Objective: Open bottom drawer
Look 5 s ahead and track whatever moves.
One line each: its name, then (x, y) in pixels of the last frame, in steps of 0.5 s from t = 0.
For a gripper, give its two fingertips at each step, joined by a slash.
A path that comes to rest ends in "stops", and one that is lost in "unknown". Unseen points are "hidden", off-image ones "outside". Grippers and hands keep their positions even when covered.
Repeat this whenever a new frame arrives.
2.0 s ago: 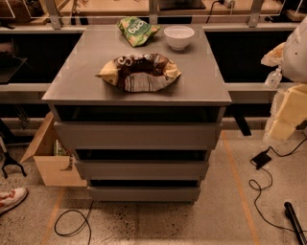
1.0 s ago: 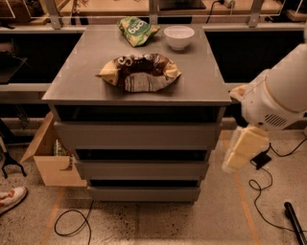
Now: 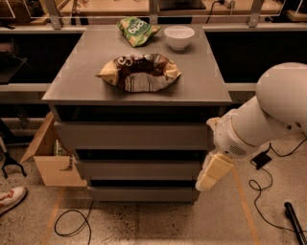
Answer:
robot gripper: (207, 122)/(199, 188) (198, 140)/(191, 202) (193, 151)/(186, 209) (189, 158)/(182, 213) (185, 169)/(177, 221) (179, 180)/(171, 228) (176, 189)/(166, 234) (175, 190)/(166, 235) (172, 191)/(165, 235) stops

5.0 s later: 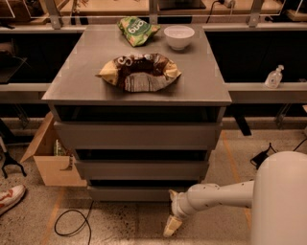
robot gripper: (170, 190)/(166, 235) (169, 191)/(167, 236) (167, 189)/(168, 233) (165, 187)/(168, 229) (165, 185)/(168, 225) (165, 183)/(169, 222) (166, 180)/(169, 217) (167, 181)/(169, 213) (166, 184)/(167, 208) (166, 188)/(166, 204) (166, 191)/(166, 204)

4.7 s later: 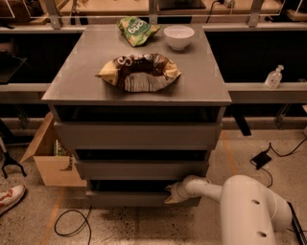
gray drawer: (143, 195) (143, 197) (143, 198) (143, 199) (143, 200) (143, 200) (143, 201) (143, 202) (143, 205) (143, 207) (143, 208)
robot gripper: (166, 189)/(166, 202) (166, 192)/(166, 205) (167, 195)/(167, 207) (167, 197)/(167, 210) (167, 198)/(167, 211) (167, 199)/(167, 212) (167, 200)/(166, 213) (167, 202)/(167, 215) (168, 208)/(167, 223) (169, 212)/(167, 226) (169, 215)/(167, 229)

